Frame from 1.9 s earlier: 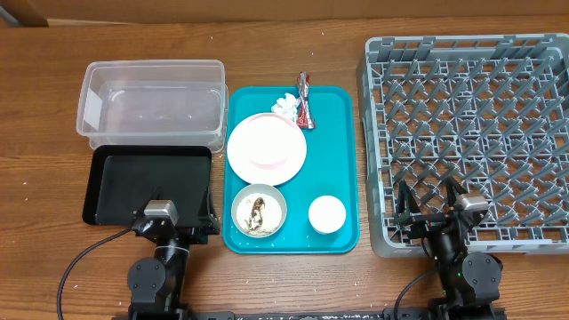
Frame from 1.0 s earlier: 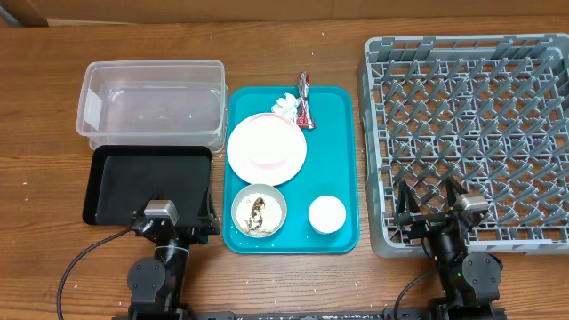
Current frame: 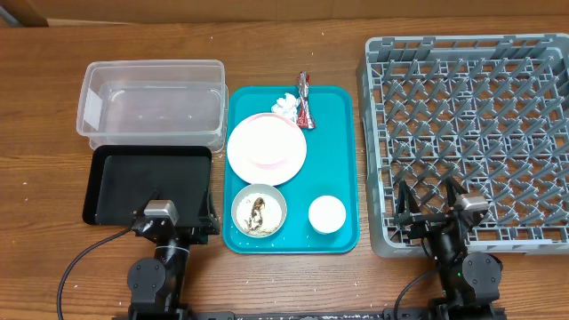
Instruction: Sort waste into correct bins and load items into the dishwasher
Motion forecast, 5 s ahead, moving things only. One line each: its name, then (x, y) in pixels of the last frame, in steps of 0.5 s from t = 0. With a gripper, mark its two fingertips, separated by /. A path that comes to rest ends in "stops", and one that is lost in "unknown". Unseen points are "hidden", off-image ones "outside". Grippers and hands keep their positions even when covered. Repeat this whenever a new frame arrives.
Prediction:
white cup: (327, 214) (327, 214) (327, 214) (327, 214) (327, 214) (325, 210) (314, 190) (302, 168) (301, 168) (302, 173) (315, 170)
robot's left gripper: (163, 189)/(207, 188) (176, 187)/(216, 188) (193, 188)/(231, 202) (215, 165)/(250, 172) (291, 204)/(329, 222) (302, 201)/(318, 205) (311, 214)/(311, 214) (282, 163)/(282, 163) (289, 165)/(289, 165) (292, 169)/(292, 169) (284, 168)/(294, 170)
robot's right gripper: (403, 182)/(447, 177) (396, 184)/(436, 178) (393, 189)/(431, 175) (387, 145)/(425, 148) (392, 142)/(432, 148) (388, 150)/(428, 161) (388, 150)/(428, 161) (378, 158)/(411, 159) (341, 183)/(349, 154) (313, 196)/(317, 168) (317, 184)/(325, 164)

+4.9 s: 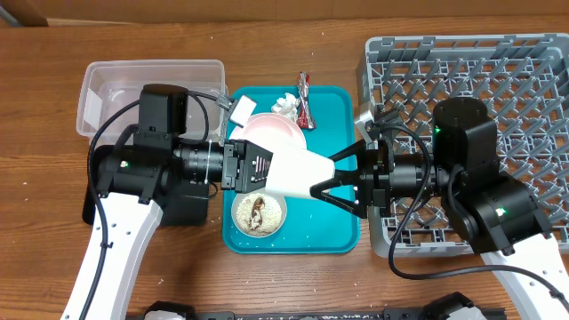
white cup: (300, 172) (379, 166) (408, 181) (406, 198) (401, 200) hidden hidden hidden hidden hidden hidden
grey bowl: (259, 211) (259, 211) (259, 211) (259, 211) (259, 211) (259, 211) (249, 206) (226, 195) (203, 184) (187, 172) (179, 166)
brown food scrap: (257, 213) (257, 213) hidden hidden (257, 213) hidden hidden hidden hidden (172, 195) (160, 189)
white rice: (259, 214) (259, 214) (259, 214) (259, 214) (259, 214) hidden hidden hidden hidden (177, 199) (174, 193)
robot's left gripper: (288, 165)/(295, 169) (263, 182)/(282, 180) (255, 197)/(284, 203) (237, 199)/(269, 203) (198, 205)/(232, 203) (270, 199)/(296, 204) (286, 216)/(288, 216) (261, 205)/(262, 205) (205, 183)/(205, 183) (185, 167)/(185, 167) (174, 162)/(174, 162)
robot's right gripper: (313, 189)/(318, 168) (393, 167)/(419, 168) (403, 182)/(430, 190) (363, 166)/(402, 171) (316, 180)/(353, 173) (349, 168)/(395, 164) (349, 177)/(396, 175) stops

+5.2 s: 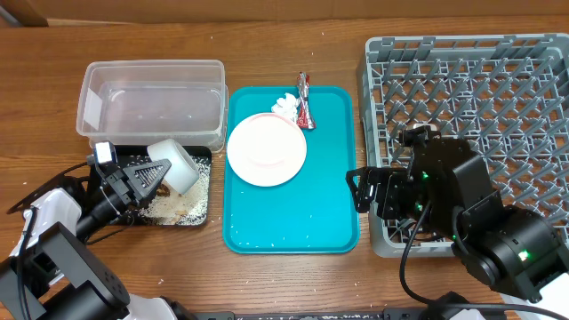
grey bowl: (174, 166) (179, 171) (204, 181) hidden hidden (258, 211) (258, 211) (259, 211) (284, 194) (305, 174) (327, 148)
robot's left gripper: (169, 162)/(169, 162) (175, 166)/(175, 166) (203, 177)/(203, 176) (261, 199)/(261, 199) (277, 212)/(277, 212) (254, 206)/(277, 207) (146, 212)/(196, 187) (120, 237)/(170, 204) stops
robot's right gripper: (349, 176)/(396, 175) (349, 176)/(396, 175) (348, 177)/(395, 175) (348, 175)/(395, 174) (348, 177)/(395, 175) (342, 174)/(388, 174) (282, 206)/(312, 198) (283, 212)/(293, 207) (311, 185)/(312, 185) (337, 168)/(338, 168) (365, 147)/(365, 147)

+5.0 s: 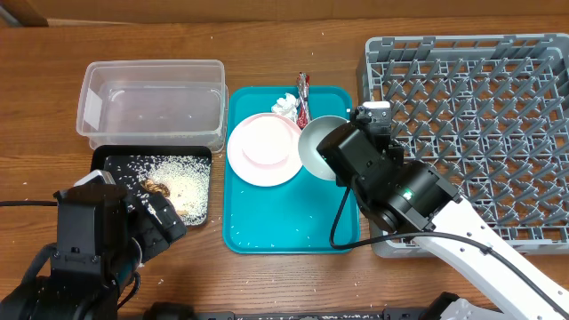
grey bowl: (327, 148) (437, 76) (520, 96) (507, 106) (487, 120) (472, 130) (465, 134) (461, 136) (461, 136) (461, 136) hidden
robot's left gripper: (120, 236)/(170, 204) (120, 236)/(170, 204) (120, 236)/(170, 204) (120, 236)/(170, 204) (120, 236)/(170, 204) (120, 236)/(170, 204) (121, 236)/(171, 204) (133, 228)/(181, 197) (170, 168)/(214, 155) (287, 102)/(318, 105) (294, 100)/(318, 103)
robot's right gripper: (365, 147)/(365, 147) (481, 104)/(481, 104) (526, 118)/(527, 118) (523, 117)/(523, 117) (481, 114)/(504, 119) (435, 104)/(466, 109) (356, 127)/(383, 130) (289, 142)/(310, 139) (310, 135)/(339, 135) (388, 138)/(429, 145) (381, 156)/(417, 162)

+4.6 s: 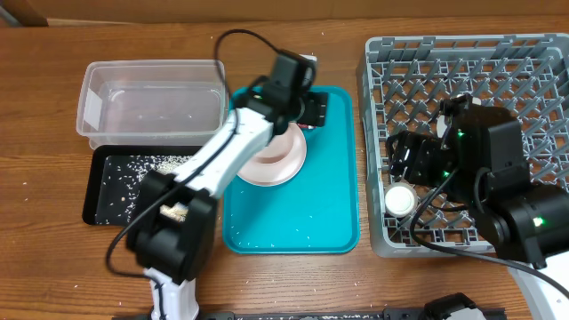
red foil wrapper: (304, 102) (296, 101) (274, 102) (197, 112) (180, 116) hidden hidden hidden (180, 116) stops
crumpled white napkin: hidden hidden (286, 108) (286, 108) (286, 108) (262, 102) (239, 110) (218, 138) (196, 166) (192, 172) (192, 172)
robot's left gripper: (294, 98)/(327, 104) (299, 100)/(314, 101) (262, 76)/(263, 76) (185, 81)/(218, 69) (282, 88)/(314, 92) (285, 109)/(285, 109) (190, 89)/(190, 89) (148, 128)/(178, 118) (121, 155)/(181, 137) (119, 157)/(180, 139) (136, 162)/(190, 154)
robot's right gripper: (388, 144)/(430, 150) (380, 154)/(416, 160) (380, 152)/(416, 159) (379, 153)/(416, 159) (379, 153)/(416, 159) (379, 153)/(415, 159) (379, 151)/(415, 157) (376, 151)/(418, 158) stops

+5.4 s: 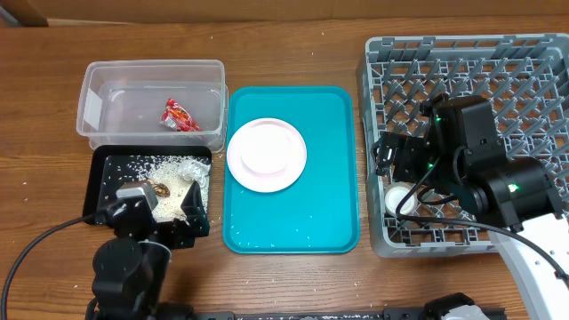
crumpled white napkin: (192, 172) (192, 172) (192, 172) (191, 167) (186, 142) (181, 118) (183, 101) (194, 105) (199, 107) stops
robot's left gripper: (146, 190)/(196, 183) (183, 191)/(225, 183) (200, 204)/(237, 196) (166, 192)/(211, 180) (174, 180)/(205, 172) (182, 168)/(182, 168) (153, 102)/(186, 93) (137, 143)/(189, 131) (137, 145)/(193, 138) (153, 159)/(207, 165) (157, 186)/(208, 191)

